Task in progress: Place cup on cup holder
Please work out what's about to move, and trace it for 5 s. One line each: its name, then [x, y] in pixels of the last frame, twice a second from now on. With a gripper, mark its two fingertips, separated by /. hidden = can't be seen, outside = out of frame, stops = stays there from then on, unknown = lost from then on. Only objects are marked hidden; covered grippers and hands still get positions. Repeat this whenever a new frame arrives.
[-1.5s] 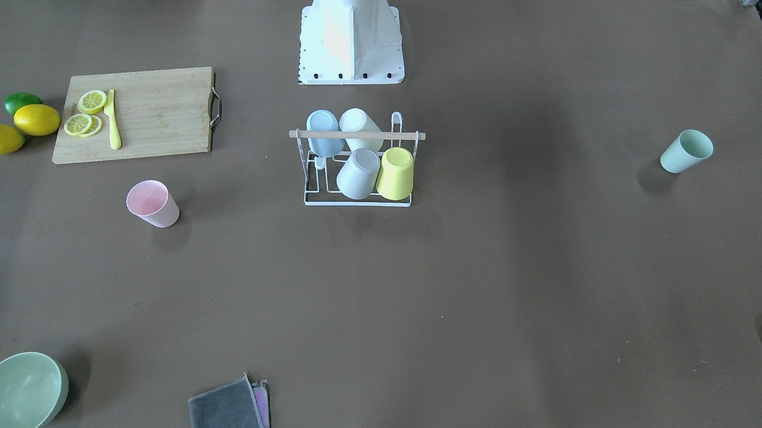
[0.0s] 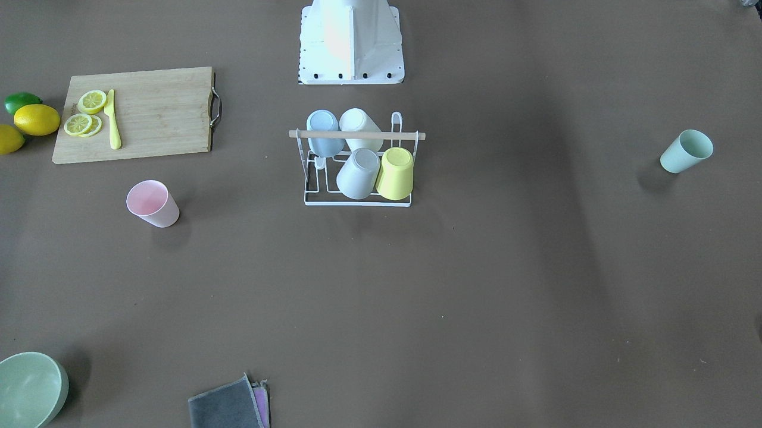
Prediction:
mint green bowl: [26, 391] [26, 391] [26, 391] [26, 391] [26, 391] [26, 391] [29, 392] [35, 395] [41, 398] stops
robot's right gripper: outside outside outside outside outside [16, 304]/outside [100, 309]/[46, 318] [116, 299]/[59, 308] [132, 274]/[75, 287] [195, 234]/[146, 249] [214, 207]/[171, 226]

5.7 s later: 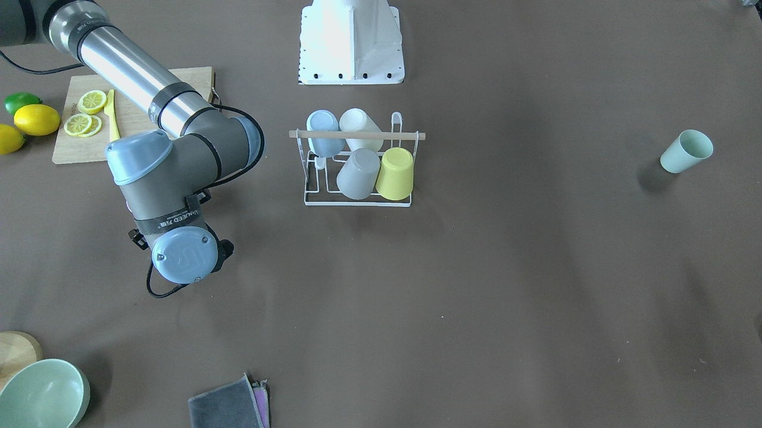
pink cup: hidden hidden hidden [141, 209] [141, 209] [142, 209] [143, 208] [145, 206] [146, 205] [148, 202] [152, 197]
robot's left gripper: outside [754, 186]/[736, 208] [745, 182]/[729, 202] [743, 176]/[728, 196] [740, 168]/[726, 189] [731, 169]/[717, 190] [720, 168]/[706, 188] [715, 156]/[700, 176] [709, 154]/[694, 173] [698, 154]/[682, 173] [686, 153]/[669, 170]
robot's right gripper: [187, 191]/[150, 219] [185, 185]/[151, 215] [164, 191]/[133, 225] [156, 194]/[125, 229] [158, 194]/[130, 231] [157, 193]/[132, 232] [160, 193]/[138, 232] [165, 190]/[143, 229] [167, 187]/[145, 226] [171, 183]/[149, 221] [173, 176]/[152, 213]

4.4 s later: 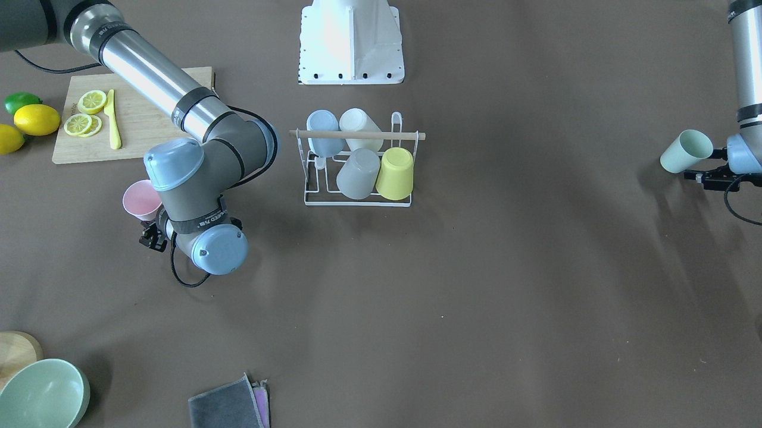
mint green cup: [686, 151] [684, 151] [682, 149] [678, 142] [675, 136] [701, 142] [732, 151] [760, 158] hidden hidden hidden
robot's left gripper: [700, 154]/[684, 173] [688, 153]/[671, 171] [680, 148]/[662, 165] [671, 139]/[657, 152] [669, 140]/[655, 154] [672, 154]/[660, 167] [696, 163]/[688, 174] [758, 167]/[757, 178] outside outside outside
robot's right gripper: [170, 184]/[148, 221] [173, 178]/[151, 215] [171, 171]/[149, 208] [168, 170]/[146, 206] [165, 169]/[143, 206] [164, 169]/[141, 205] [167, 169]/[144, 205] [170, 169]/[147, 205] [167, 169]/[144, 204] [166, 166]/[142, 202] [161, 169]/[140, 199]

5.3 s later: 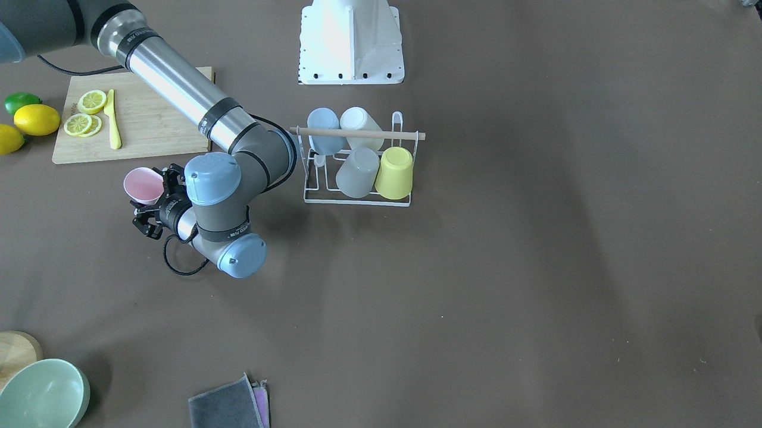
pink cup: [149, 190] [113, 199] [121, 236] [140, 276] [180, 306] [227, 278] [285, 212] [320, 168] [314, 163] stops
mint green cup: hidden hidden hidden hidden hidden hidden hidden [635, 131] [553, 97] [478, 68] [446, 70]
robot's left gripper: outside outside outside outside outside outside [714, 193]/[668, 156] [649, 158]/[616, 121] [522, 98]/[504, 64] [445, 80]/[435, 48] [411, 81]/[403, 49]
robot's right gripper: [156, 171]/[136, 200] [126, 179]/[103, 210] [116, 201]/[87, 232] [146, 243]/[113, 274] [194, 277]/[156, 308] [247, 258]/[211, 292] [321, 210]/[295, 246] [334, 142]/[313, 177] [324, 144]/[304, 177] [329, 151]/[307, 181] [333, 151]/[309, 178]

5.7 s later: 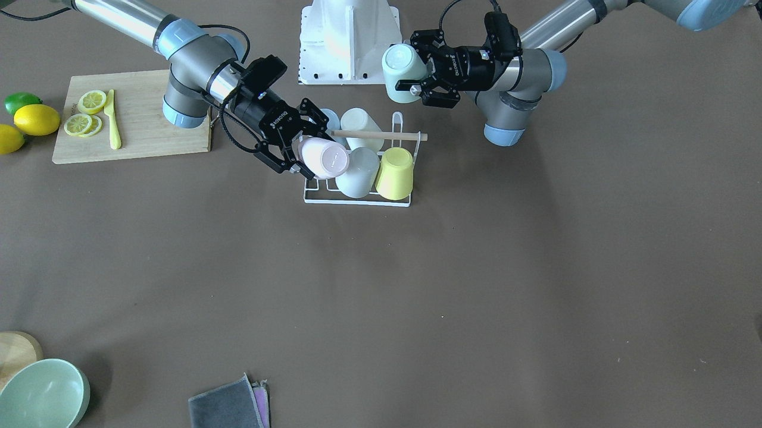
mint green cup: [404, 74] [400, 73] [400, 76] [400, 81] [400, 86] [401, 92] [401, 97] [401, 101] [398, 106] [396, 112] [397, 122]
robot's left gripper: [395, 83]/[388, 51] [391, 82]/[385, 51] [388, 87]/[382, 56] [389, 91]/[382, 60] [395, 102]/[387, 72] [395, 108]/[387, 78] [394, 108]/[385, 78] [392, 112]/[384, 82] [387, 111]/[379, 82] [392, 115]/[381, 75] [399, 110]/[387, 68]
robot's right gripper: [339, 153]/[317, 178] [340, 148]/[319, 173] [339, 148]/[318, 173] [339, 149]/[318, 174] [333, 137]/[307, 169] [315, 128]/[288, 162] [305, 128]/[277, 163] [282, 142]/[255, 178] [221, 165]/[192, 204] [190, 179]/[155, 209] [157, 188]/[116, 203]

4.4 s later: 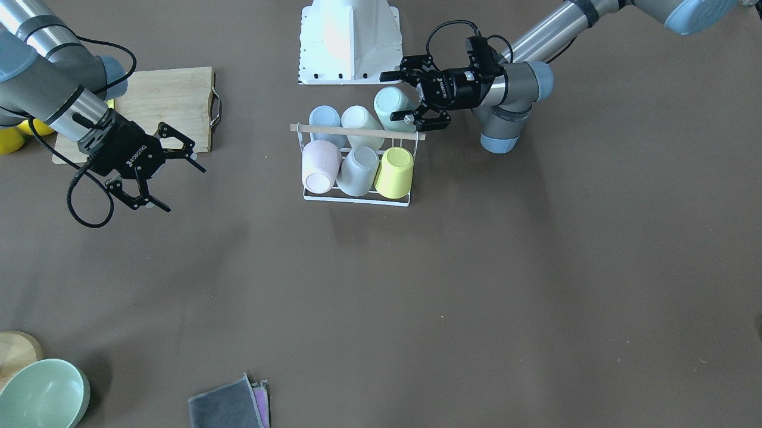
robot's left gripper: [391, 115]/[381, 76] [396, 111]/[385, 69] [434, 108]/[416, 67] [492, 133]/[461, 96] [530, 175]/[496, 140] [574, 198]/[533, 172] [726, 212]/[675, 196] outside outside outside outside
robot's right gripper: [195, 177]/[161, 209] [162, 188]/[122, 205] [129, 190]/[85, 191] [97, 177]/[56, 170] [76, 161]/[34, 154] [65, 156]/[21, 153] [62, 154]/[17, 155] [38, 152]/outside [7, 153]/outside outside outside

